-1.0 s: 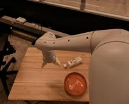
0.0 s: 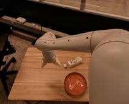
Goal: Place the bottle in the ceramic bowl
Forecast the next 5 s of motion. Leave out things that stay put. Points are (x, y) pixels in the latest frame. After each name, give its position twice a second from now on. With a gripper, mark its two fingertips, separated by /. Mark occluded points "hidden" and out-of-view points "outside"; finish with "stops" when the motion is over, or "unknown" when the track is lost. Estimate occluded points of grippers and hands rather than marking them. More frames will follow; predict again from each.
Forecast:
clear plastic bottle with white cap and label: (74, 62) (74, 62) (74, 62) (74, 62) (74, 62) (74, 62) (74, 62) (74, 62) (74, 62) (73, 62) (71, 61)
robot's right gripper: (44, 69)/(59, 67) (44, 69)/(59, 67) (44, 69)/(59, 67) (47, 66)/(62, 65) (55, 59)/(69, 59) (62, 57)/(74, 59) (66, 58)/(77, 61) (68, 59)/(78, 63) (68, 61)/(79, 65) (70, 62)/(76, 65) (71, 62)/(72, 62)

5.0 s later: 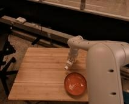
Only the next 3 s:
clear plastic bottle with white cap and label: (71, 61) (70, 66) (69, 71) (69, 76) (74, 78) (75, 81) (78, 81)
robot's right gripper: (71, 62)/(72, 62) (67, 65)/(67, 66) (66, 72)/(67, 73) (69, 76)/(72, 77) (71, 76)/(81, 82) (71, 77)/(83, 84) (71, 76)/(83, 84)

